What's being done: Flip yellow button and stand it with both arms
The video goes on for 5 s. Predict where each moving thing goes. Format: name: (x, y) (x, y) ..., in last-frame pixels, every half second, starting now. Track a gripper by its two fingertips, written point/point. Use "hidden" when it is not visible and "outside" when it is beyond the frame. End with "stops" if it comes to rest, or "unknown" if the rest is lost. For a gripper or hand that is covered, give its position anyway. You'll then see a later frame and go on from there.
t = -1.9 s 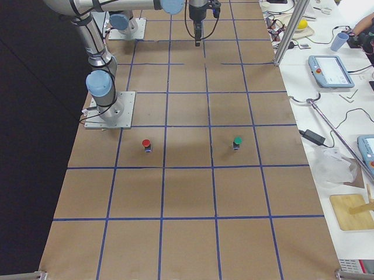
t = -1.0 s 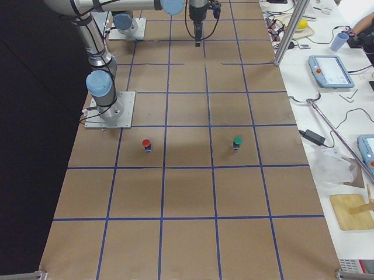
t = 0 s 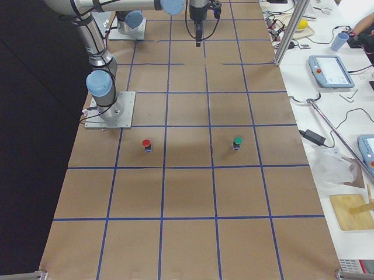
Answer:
robot's left gripper: outside (196, 0)/(187, 3) (196, 4)/(186, 6) (195, 7)/(186, 9) (194, 8)/(188, 9) (194, 6)/(190, 7) (195, 0)/(191, 1) outside outside outside (195, 1)/outside
robot's right gripper: (197, 35)/(198, 46) (197, 35)/(198, 46) (198, 34)/(198, 46) (197, 34)/(198, 45) (198, 33)/(198, 45) (198, 33)/(198, 45) (198, 34)/(198, 45) (199, 33)/(199, 45) (204, 29)/(200, 45) (208, 13)/(199, 31) outside/(192, 14)

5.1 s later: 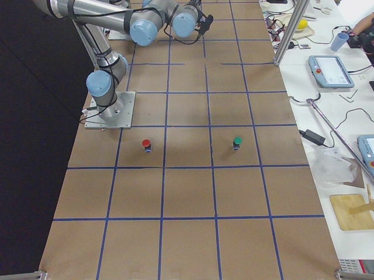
yellow push button: hidden hidden hidden hidden hidden hidden hidden hidden hidden (183, 23) (185, 52)
robot's right gripper: outside/(191, 14) outside/(187, 14) outside/(190, 9) outside/(193, 6) outside/(193, 6) outside/(190, 3) outside/(190, 1) outside outside/(192, 2) (191, 15)/(189, 22) (190, 48)/(190, 53)

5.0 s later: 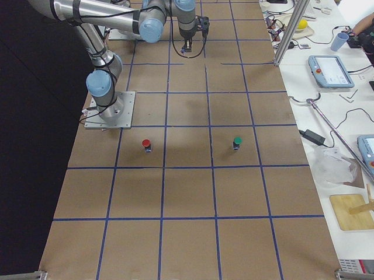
yellow push button: (185, 49) (189, 83) (192, 106) (194, 129) (196, 137) (197, 139) (199, 142) (197, 143) stops
robot's left gripper: (194, 4)/outside (196, 3)/(193, 3) outside/(196, 2) outside outside outside stops
robot's right gripper: (190, 44)/(190, 50) (194, 80)/(194, 85) (196, 105)/(197, 111) (198, 127)/(200, 132) (199, 137)/(203, 142) (200, 140)/(203, 144) (199, 136)/(203, 141) (195, 136)/(199, 141) (193, 137)/(199, 143) (192, 133)/(203, 146) (199, 106)/(210, 120)

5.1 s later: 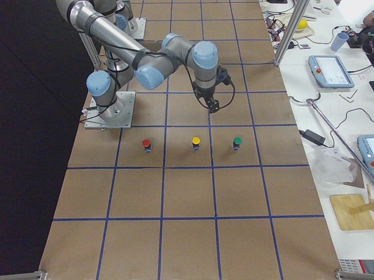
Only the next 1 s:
robot's right gripper: (200, 99)/(211, 112) (201, 56)/(210, 69) (197, 30)/(201, 42)

